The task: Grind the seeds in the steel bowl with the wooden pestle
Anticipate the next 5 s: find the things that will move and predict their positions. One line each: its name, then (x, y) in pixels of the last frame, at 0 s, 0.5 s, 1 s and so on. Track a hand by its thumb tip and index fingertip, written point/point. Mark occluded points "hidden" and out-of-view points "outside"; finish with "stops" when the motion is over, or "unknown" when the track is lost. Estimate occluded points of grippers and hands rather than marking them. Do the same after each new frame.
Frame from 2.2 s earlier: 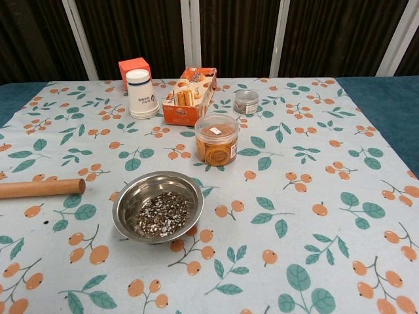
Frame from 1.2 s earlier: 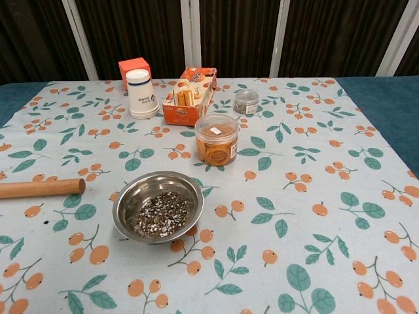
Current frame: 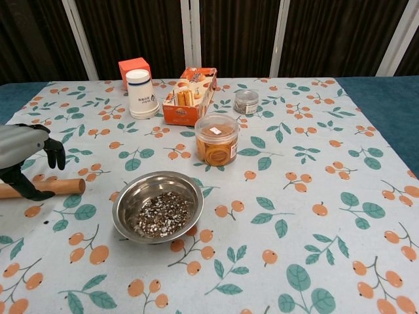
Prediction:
wooden pestle: (39, 188) (39, 188) (40, 187) (42, 183) (51, 163) (89, 126) (148, 89) (165, 84) (158, 112) (155, 135) (157, 144)
five-fingered robot hand: (54, 194)/(62, 169) (67, 197)/(73, 177) (69, 191)/(76, 178) (72, 184)/(79, 171) (88, 157)/(95, 141) (124, 102)/(129, 82) (162, 36)/(167, 20) (167, 20)/(177, 9) (152, 58)/(162, 37) (149, 89)/(159, 67) (152, 100)/(162, 76)

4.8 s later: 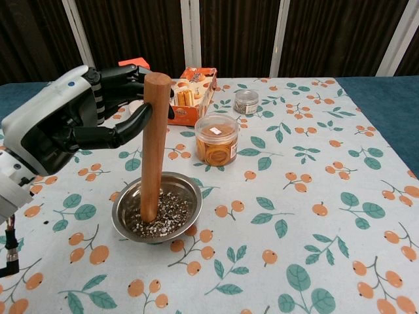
wooden pestle: (154, 146) (162, 142) (165, 146) (162, 146) (162, 135) (159, 145) (165, 129) (166, 106) (127, 83) (35, 84) (35, 138)
five-fingered robot hand: (149, 105)/(159, 82) (156, 95)/(166, 71) (161, 101)/(171, 77) (156, 101)/(168, 76) (155, 88)/(167, 63) (155, 101)/(165, 77) (159, 82)/(170, 55) (159, 53)/(170, 24) (131, 47)/(139, 20) (58, 77)/(68, 53) (59, 136)/(70, 119)

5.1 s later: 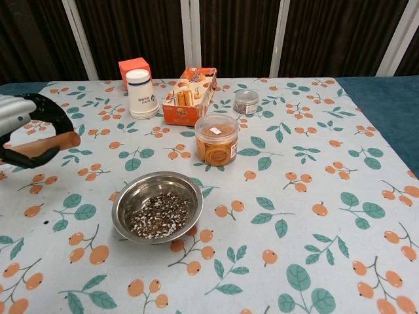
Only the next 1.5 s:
wooden pestle: (35, 148) (44, 166) (52, 185) (52, 185)
five-fingered robot hand: (59, 148)/(71, 132) (75, 165)/(86, 150) (81, 183)/(94, 156) (46, 170)/(71, 101)

